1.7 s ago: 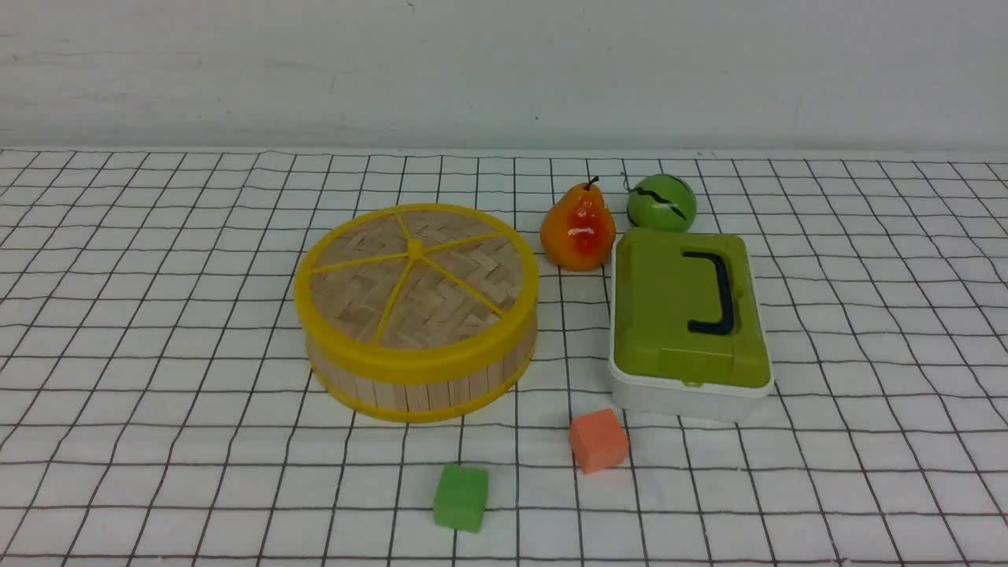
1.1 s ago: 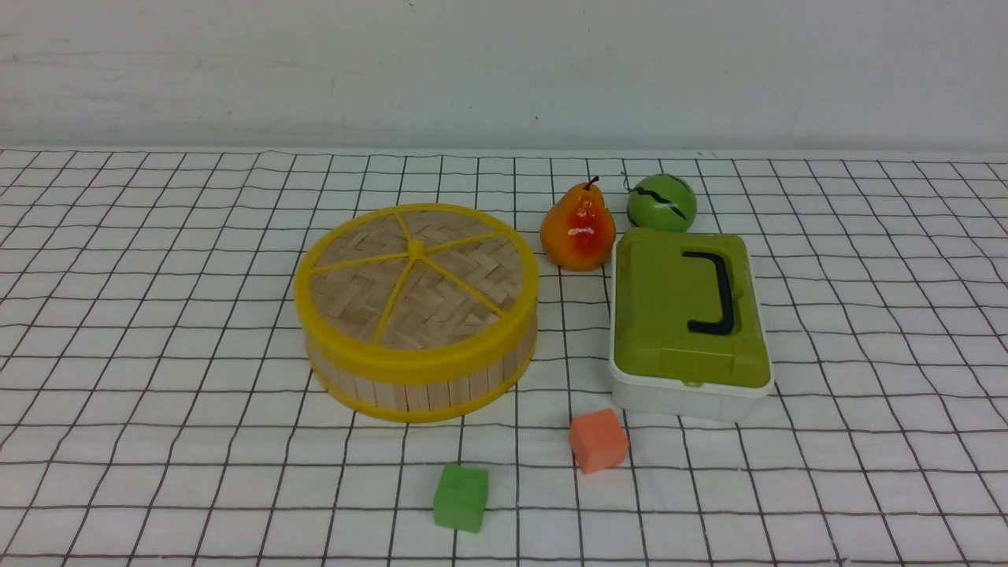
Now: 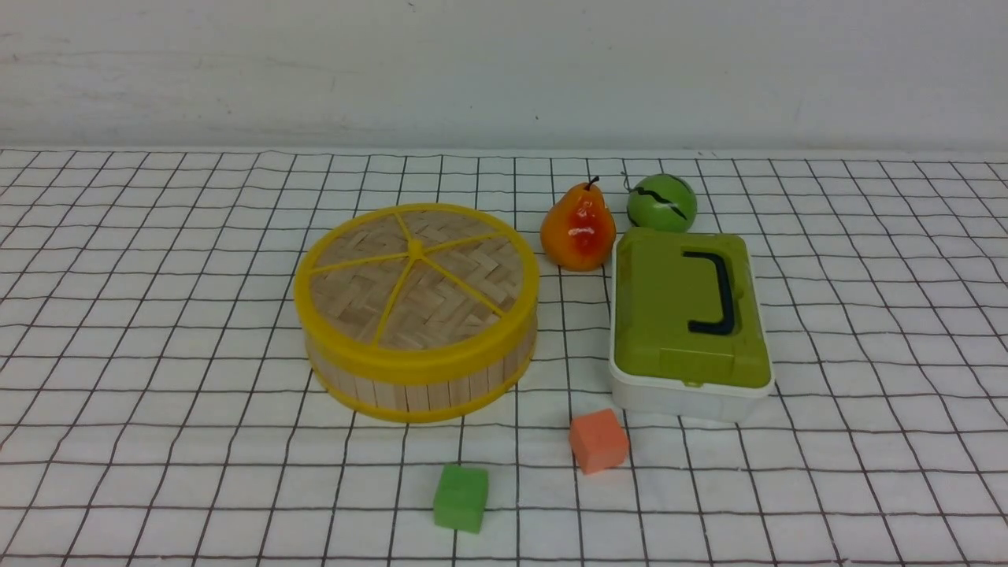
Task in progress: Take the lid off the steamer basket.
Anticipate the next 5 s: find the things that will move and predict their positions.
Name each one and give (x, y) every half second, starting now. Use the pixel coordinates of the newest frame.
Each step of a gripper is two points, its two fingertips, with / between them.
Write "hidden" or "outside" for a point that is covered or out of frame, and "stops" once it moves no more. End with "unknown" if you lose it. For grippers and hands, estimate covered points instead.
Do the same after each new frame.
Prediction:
yellow-rimmed woven bamboo steamer lid: (416, 290) (416, 290) (416, 290) (416, 290) (416, 290) (416, 290) (416, 290) (416, 290) (416, 290) (264, 143) (153, 197)
robot's left gripper: outside outside outside outside (294, 294)/(294, 294) (366, 193)/(367, 193) (401, 218)/(437, 226) (397, 244)/(432, 248) (409, 245)/(422, 246) (343, 69)/(359, 71) (47, 187)/(64, 186)

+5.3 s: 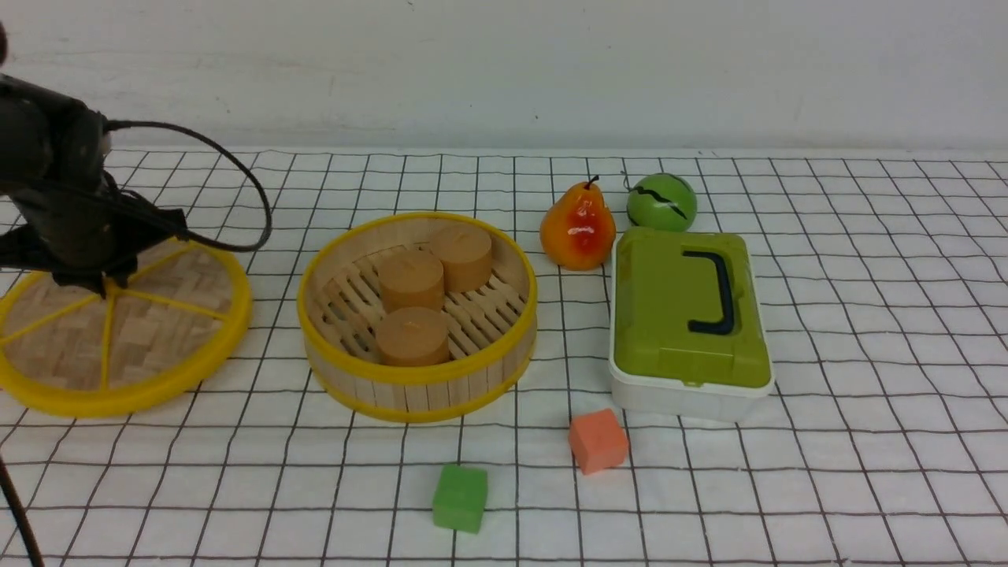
yellow-rimmed woven bamboo steamer lid: (118, 324) (145, 343) stops
robot's left gripper: (101, 277)/(116, 275) (106, 287)/(146, 279) (49, 17)/(49, 17) outside outside outside outside outside stops

